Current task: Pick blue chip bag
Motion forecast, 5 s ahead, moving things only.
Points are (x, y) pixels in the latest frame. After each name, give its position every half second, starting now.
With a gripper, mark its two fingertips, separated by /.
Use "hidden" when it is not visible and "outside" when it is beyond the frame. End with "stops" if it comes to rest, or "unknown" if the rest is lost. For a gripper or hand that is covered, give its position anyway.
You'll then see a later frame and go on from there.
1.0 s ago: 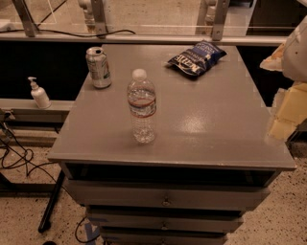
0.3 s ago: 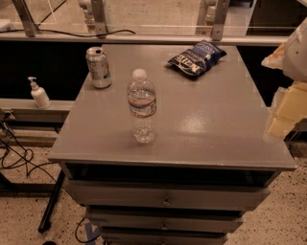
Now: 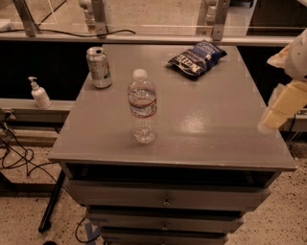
blue chip bag: (197, 59) (197, 59) (197, 59) (197, 59) (197, 59) (194, 59) (187, 58) (189, 56) (201, 51) (207, 42) (210, 33)
robot gripper: (263, 129)/(267, 111) (250, 108)/(254, 94) (237, 90)/(242, 80) (222, 76)/(226, 67) (209, 67)/(211, 59) (198, 66)/(200, 58) (191, 66)/(193, 58) (196, 63)/(197, 60) (210, 58)/(211, 56) (217, 50)/(218, 47) (219, 41)/(220, 39)

